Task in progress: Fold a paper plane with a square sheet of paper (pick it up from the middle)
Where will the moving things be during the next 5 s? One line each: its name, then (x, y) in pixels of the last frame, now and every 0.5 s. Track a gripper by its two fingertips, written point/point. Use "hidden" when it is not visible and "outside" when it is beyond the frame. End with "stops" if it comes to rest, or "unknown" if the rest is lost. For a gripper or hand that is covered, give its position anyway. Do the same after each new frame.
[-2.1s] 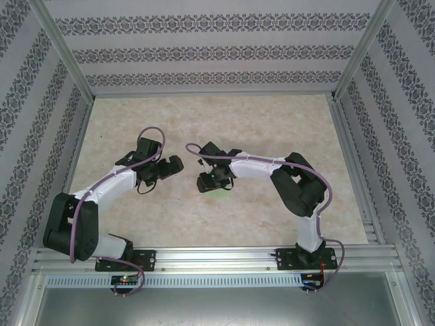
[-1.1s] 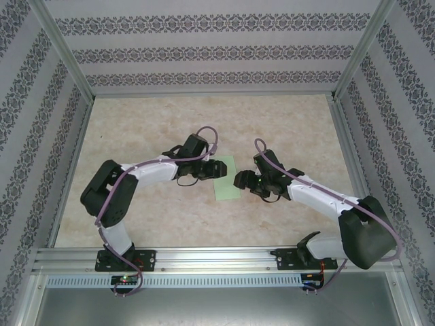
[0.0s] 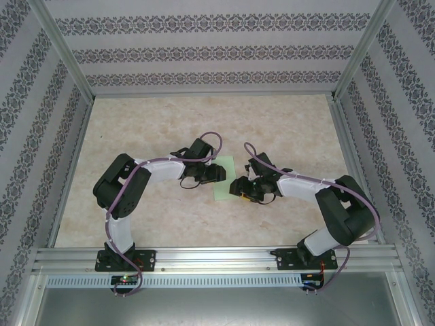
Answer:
robot's left gripper: (215, 180)/(223, 178) (215, 180)/(223, 178) (215, 180)/(223, 178) (215, 180)/(223, 178) (215, 180)/(223, 178) (215, 180)/(224, 178) (214, 171)/(222, 169) (213, 175)/(221, 174) (212, 174)/(218, 173) (211, 172)/(213, 172) (211, 174)/(212, 174)
robot's right gripper: (230, 193)/(240, 197) (228, 191)/(235, 196) (229, 186)/(235, 191) (230, 185)/(235, 190) (231, 191)/(233, 193) (233, 191)/(233, 191) (235, 191)/(235, 191) (230, 189)/(230, 189) (223, 185)/(223, 185) stops

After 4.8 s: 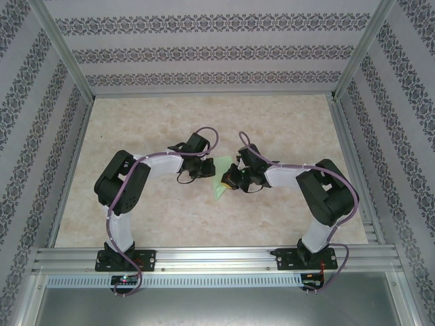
robot's left gripper: (211, 174)/(212, 174) (211, 174)/(212, 174) (211, 174)/(212, 174) (211, 174)/(212, 174) (211, 174)/(212, 174) (211, 175)/(212, 174) (211, 175)/(213, 174) (201, 168)/(203, 167) (205, 173)/(207, 172) (214, 179)/(214, 179) (215, 181)/(215, 181)

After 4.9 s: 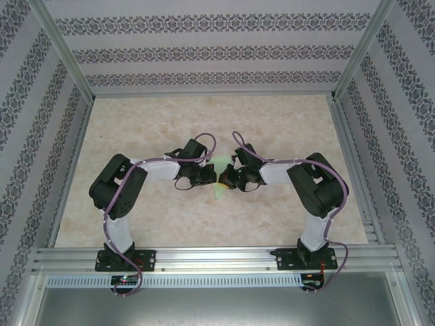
robot's right gripper: (219, 184)/(219, 184) (219, 184)/(219, 184) (226, 182)/(226, 182) (232, 173)/(232, 173) (219, 191)/(219, 191) (218, 194)/(218, 194) (218, 195)/(218, 195) (217, 198)/(217, 198) (224, 179)/(224, 179) (223, 183)/(223, 183) (215, 187)/(215, 187)

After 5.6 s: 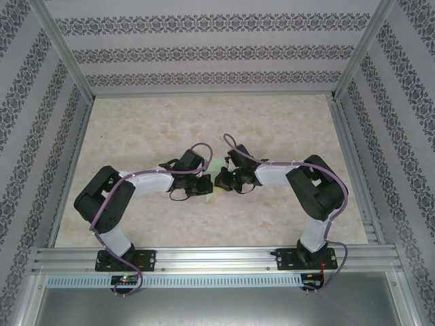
light green paper sheet: (215, 176) (214, 176) (213, 176) (213, 176) (213, 176) (213, 177) (214, 177) (214, 177) (215, 174) (225, 175) (228, 177)
robot's left gripper: (211, 191)/(211, 191) (209, 193)/(209, 192) (208, 193)/(208, 193) (207, 193)/(208, 193) (206, 192)/(206, 192) (204, 185)/(204, 185) (202, 186)/(203, 186) (202, 186)/(204, 186) (201, 180)/(208, 179) (202, 171)/(214, 173) (201, 174)/(212, 181)
robot's right gripper: (215, 186)/(215, 186) (221, 179)/(221, 179) (217, 185)/(217, 185) (225, 177)/(225, 177) (227, 168)/(233, 171) (221, 179)/(227, 183) (219, 178)/(223, 181) (216, 179)/(220, 181) (217, 178)/(217, 178) (228, 166)/(228, 166) (228, 172)/(228, 172)

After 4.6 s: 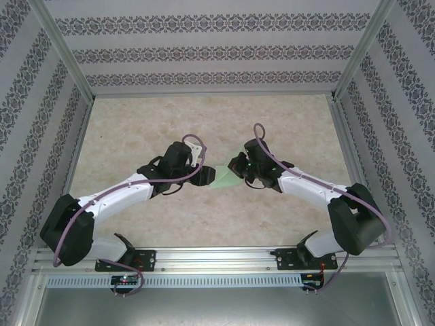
robot's left gripper: (202, 171)/(214, 174) (205, 175)/(216, 183) (217, 181)/(223, 189) (218, 182)/(222, 189) (218, 184)/(220, 186) (219, 186)/(219, 186) (218, 184)/(218, 184) (218, 185)/(218, 185) (217, 188)/(218, 188) (210, 185)/(218, 185) (214, 185)/(218, 186)
robot's right gripper: (229, 167)/(229, 167) (229, 173)/(229, 173) (230, 178)/(230, 178) (228, 180)/(229, 180) (226, 177)/(229, 182) (235, 166)/(242, 175) (228, 175)/(234, 181) (223, 175)/(230, 181) stops

